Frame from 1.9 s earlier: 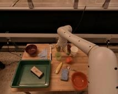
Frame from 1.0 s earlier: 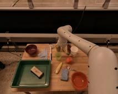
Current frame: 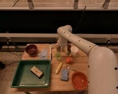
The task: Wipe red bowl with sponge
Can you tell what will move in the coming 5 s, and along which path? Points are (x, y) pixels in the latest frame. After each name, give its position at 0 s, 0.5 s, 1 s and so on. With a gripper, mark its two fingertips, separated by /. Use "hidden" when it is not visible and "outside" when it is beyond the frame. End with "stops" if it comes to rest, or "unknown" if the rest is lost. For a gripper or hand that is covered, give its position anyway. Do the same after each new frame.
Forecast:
blue sponge: (65, 75) (65, 75) (65, 75) (65, 75) (65, 75) (65, 75) (65, 75) (65, 75) (65, 75) (65, 73) (66, 67)
robot's right gripper: (65, 54)/(55, 50) (65, 54)/(55, 50) (69, 59)/(57, 55) (72, 66)/(60, 62) (72, 69)/(60, 67) (72, 71)/(59, 71) (72, 72)/(60, 72) (72, 73)/(60, 74) (69, 73)/(62, 74) (66, 72)/(64, 72) (67, 66)/(64, 66)

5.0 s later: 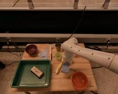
blue sponge: (66, 67) (70, 67) (74, 70) (80, 73) (84, 77) (82, 79) (78, 78) (75, 75) (78, 72) (83, 75) (84, 80)
robot's right gripper: (67, 66)/(64, 66) (71, 65)/(69, 64) (76, 69)/(73, 68) (82, 71)/(79, 70) (87, 75)/(84, 74) (86, 80)/(83, 79) (81, 79)/(78, 77) (77, 74)/(74, 72) (80, 70)/(77, 69) (86, 73)/(83, 72) (88, 78)/(85, 77)

